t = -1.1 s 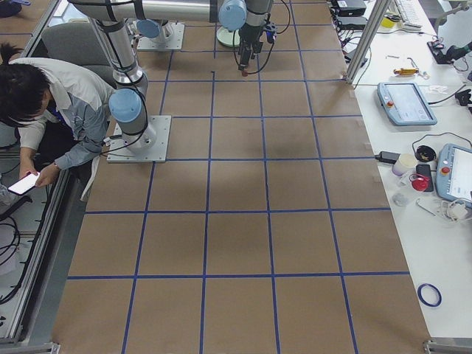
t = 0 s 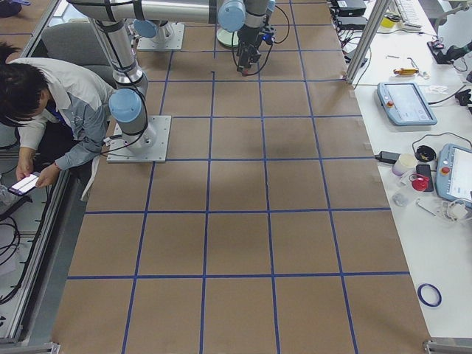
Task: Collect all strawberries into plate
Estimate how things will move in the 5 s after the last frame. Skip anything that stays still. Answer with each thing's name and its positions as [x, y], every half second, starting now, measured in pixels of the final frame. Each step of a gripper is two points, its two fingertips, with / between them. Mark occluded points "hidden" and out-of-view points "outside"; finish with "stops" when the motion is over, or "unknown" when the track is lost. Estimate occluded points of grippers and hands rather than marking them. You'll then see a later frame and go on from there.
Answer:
robot's left gripper: [243, 62]/[249, 68] [246, 60]/[249, 63] [249, 45]/[250, 49] [243, 30]/[243, 34] [239, 28]/[237, 34] [246, 23]/[244, 34] [252, 33]/[249, 43] [252, 46]/[249, 55] [249, 58]/[245, 64] [246, 64]/[242, 70] [247, 68]/[243, 73]

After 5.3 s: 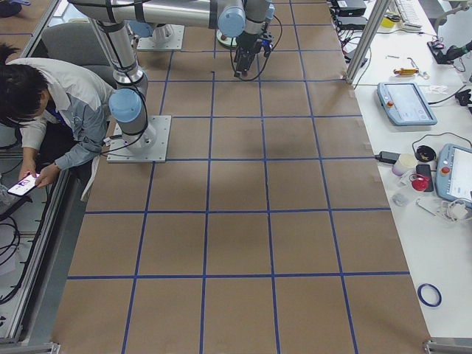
robot's left gripper: [247, 69]/[243, 74] [246, 71]/[244, 73] [250, 61]/[248, 64] [246, 45]/[244, 48] [242, 36]/[239, 38] [238, 32]/[234, 34] [245, 27]/[237, 34] [253, 22]/[250, 32] [250, 5]/[249, 16] outside/[240, 4] outside/[237, 0]
robot's right gripper: [236, 63]/[236, 77] [236, 63]/[236, 77] [236, 63]/[237, 77] [237, 63]/[237, 77] [237, 63]/[237, 77] [236, 63]/[237, 77] [236, 62]/[236, 75] [239, 59]/[239, 72] [243, 57]/[244, 70] [245, 57]/[246, 70] [246, 54]/[246, 68]

